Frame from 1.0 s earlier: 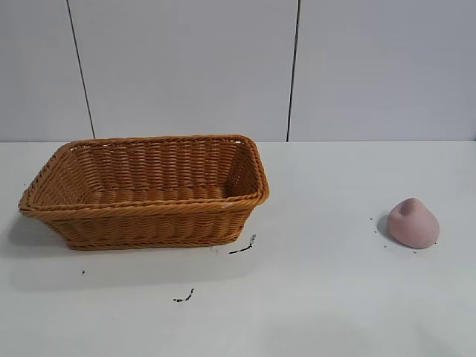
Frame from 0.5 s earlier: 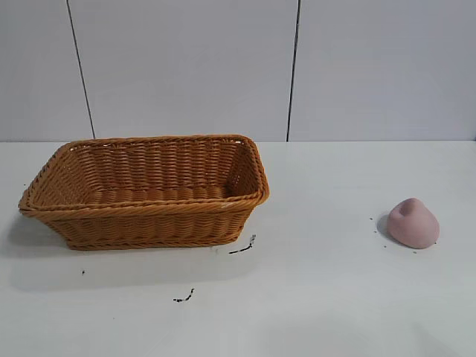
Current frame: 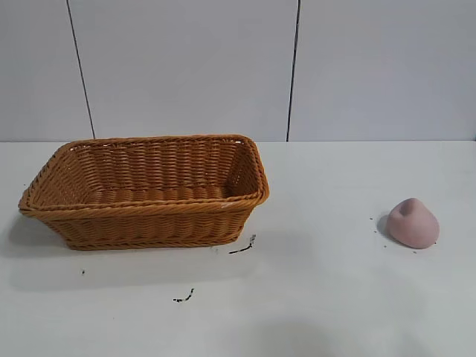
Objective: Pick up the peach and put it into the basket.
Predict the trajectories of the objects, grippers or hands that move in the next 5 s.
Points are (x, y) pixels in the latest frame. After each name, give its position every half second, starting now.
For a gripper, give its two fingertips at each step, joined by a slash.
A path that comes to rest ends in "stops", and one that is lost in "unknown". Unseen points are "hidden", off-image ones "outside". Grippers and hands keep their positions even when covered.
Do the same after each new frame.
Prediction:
pink peach: (413, 224) (413, 224) (413, 224) (413, 224) (416, 222) (416, 193) (399, 83) (292, 33) (180, 79) (165, 155) (160, 185)
black robot gripper: outside (454, 93)/(475, 95) (392, 171)/(464, 175) (377, 218)/(448, 219) (406, 232)/(439, 224) (419, 207)/(434, 196) (397, 97)/(418, 85) (291, 46)/(307, 36) (181, 95)/(197, 85) (165, 170)/(183, 158) (150, 164)/(194, 151)

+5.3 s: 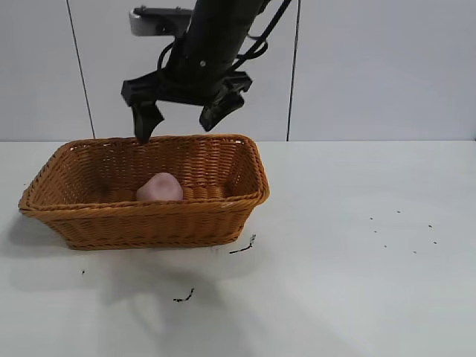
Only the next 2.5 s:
black robot gripper: (142, 143)/(206, 130) (265, 109)/(326, 105) (349, 113)/(412, 114) (376, 125)/(446, 128) (391, 126)/(468, 131) outside

